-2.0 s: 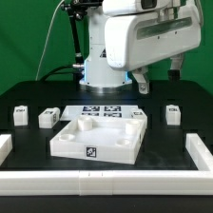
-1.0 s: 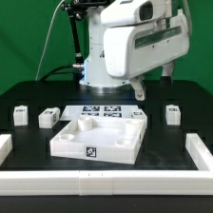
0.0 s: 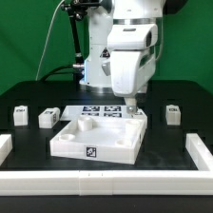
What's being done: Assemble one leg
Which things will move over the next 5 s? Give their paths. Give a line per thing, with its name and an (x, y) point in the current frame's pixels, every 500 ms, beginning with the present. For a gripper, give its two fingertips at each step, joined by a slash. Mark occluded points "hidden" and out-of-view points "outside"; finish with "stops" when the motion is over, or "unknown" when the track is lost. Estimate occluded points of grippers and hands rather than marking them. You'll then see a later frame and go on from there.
white square tabletop: (100, 139) (100, 139) (100, 139) (100, 139) (99, 140) (98, 141) (96, 141) (109, 145) (122, 146) (139, 149) (151, 153)
gripper: (136, 112)/(143, 102) (115, 111)/(122, 102) (107, 120)/(115, 111) (109, 132)/(116, 121) (111, 130)/(116, 122) (113, 126)/(114, 125) (113, 126)/(114, 125) (123, 130)/(123, 129) (130, 132)/(130, 131) (141, 134)/(141, 133) (149, 137)/(149, 136)

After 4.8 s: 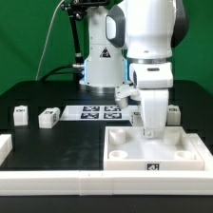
white square tabletop: (150, 151) (151, 155) (152, 156) stops
gripper: (148, 135)/(147, 134) (150, 140)/(149, 139) (149, 140)/(149, 139) (151, 146)/(147, 135) (151, 146)/(147, 133) (152, 119)/(153, 109) (146, 120)/(156, 111) (139, 119)/(164, 113) (152, 114)/(182, 112) (153, 113)/(181, 112) (156, 108)/(183, 108)

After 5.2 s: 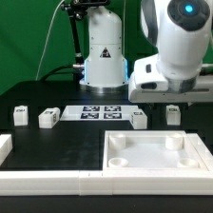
white table leg: (173, 114) (173, 114) (173, 114) (174, 114) (174, 114) (175, 101) (178, 100) (181, 91) (183, 98) (183, 106) (183, 114)
gripper: (157, 109)/(184, 108) (159, 111)/(186, 110) (160, 114)/(186, 113) (168, 114)/(180, 113) (168, 114)/(180, 113) (168, 94)/(180, 93) (171, 98)/(184, 98) (174, 86)/(188, 85) (176, 94)/(189, 92) (175, 96)/(188, 93) (174, 98)/(188, 96)

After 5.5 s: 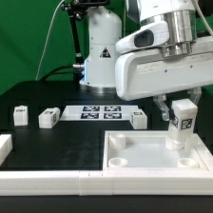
white table leg: (183, 122) (182, 123) (185, 127) (189, 136) (191, 144) stops
gripper: (172, 118)/(187, 114) (169, 118)/(185, 116) (173, 122)/(190, 119) (179, 131)/(196, 128) (180, 139)/(196, 136) (172, 141)/(203, 136) (169, 142)/(206, 135) (170, 133)/(207, 126) (174, 131)/(210, 121) (168, 133)/(204, 123) (176, 130)/outside

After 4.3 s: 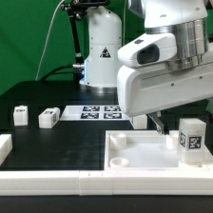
gripper: (167, 133)/(204, 123) (173, 128)/(211, 123) (173, 133)/(211, 128) (182, 132)/(201, 130) (180, 132)/(198, 130) (181, 132)/(199, 134) (182, 131)/(202, 135) (171, 132)/outside (171, 136)/(207, 131) (174, 137)/(197, 131) (179, 135)/(195, 133)

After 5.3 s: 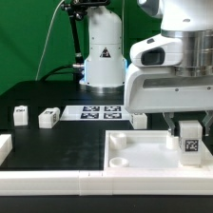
gripper: (179, 135)/(198, 134) (185, 133)/(202, 137) (178, 132)/(208, 138) (173, 136)/outside (175, 138)/(210, 131) (178, 139)/(204, 132) (182, 137)/(200, 135) (181, 136)/(199, 138) (181, 135)/(198, 139) (172, 136)/outside (175, 139)/outside

